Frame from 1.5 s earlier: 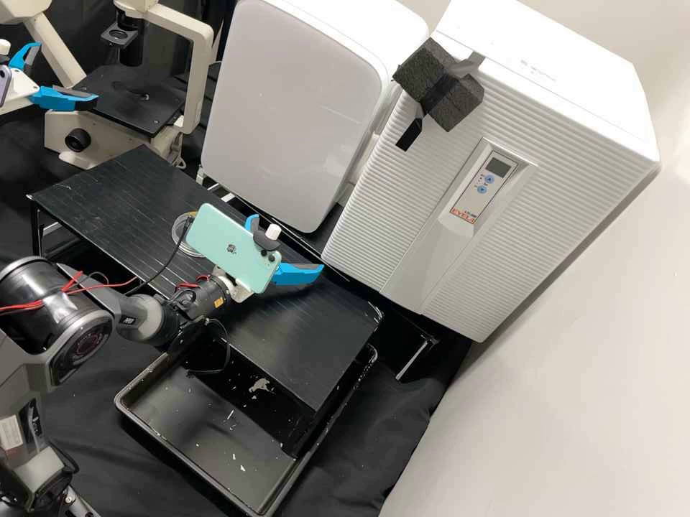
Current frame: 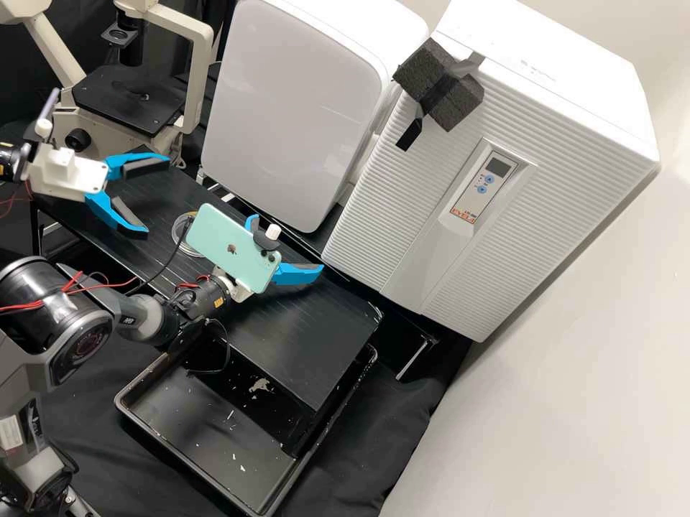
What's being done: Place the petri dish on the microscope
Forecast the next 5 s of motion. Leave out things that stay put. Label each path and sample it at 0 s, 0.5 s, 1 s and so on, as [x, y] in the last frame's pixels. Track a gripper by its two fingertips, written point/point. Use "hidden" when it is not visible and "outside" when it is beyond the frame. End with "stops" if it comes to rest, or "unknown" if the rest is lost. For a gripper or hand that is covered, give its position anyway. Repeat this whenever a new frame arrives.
clear petri dish: [197, 234] [197, 234] [197, 234] [197, 234] [197, 234] [197, 234] [197, 234] [197, 234] [186, 220] [154, 170] [127, 112]
left gripper: [169, 160]/[148, 232] [186, 190]/[165, 256] [196, 195]/[180, 259] [206, 197]/[195, 259] [210, 199]/[200, 261] [212, 201]/[203, 262] [214, 206]/[207, 261] [214, 208]/[209, 259] [200, 195]/[196, 245] [161, 144]/[167, 188] [126, 88]/[147, 129]

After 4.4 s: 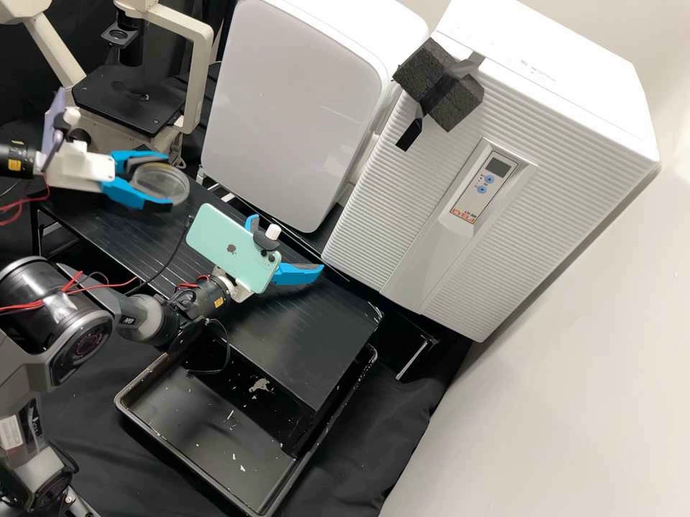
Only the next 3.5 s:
clear petri dish: [161, 184] [129, 115] [118, 100] [127, 92] stops
left gripper: [169, 157]/[171, 203] [129, 90]/[149, 132] [112, 78]/[140, 114] [120, 69]/[151, 104] [121, 68]/[154, 105] [120, 67]/[155, 106] [109, 64]/[150, 106] [78, 64]/[126, 108]

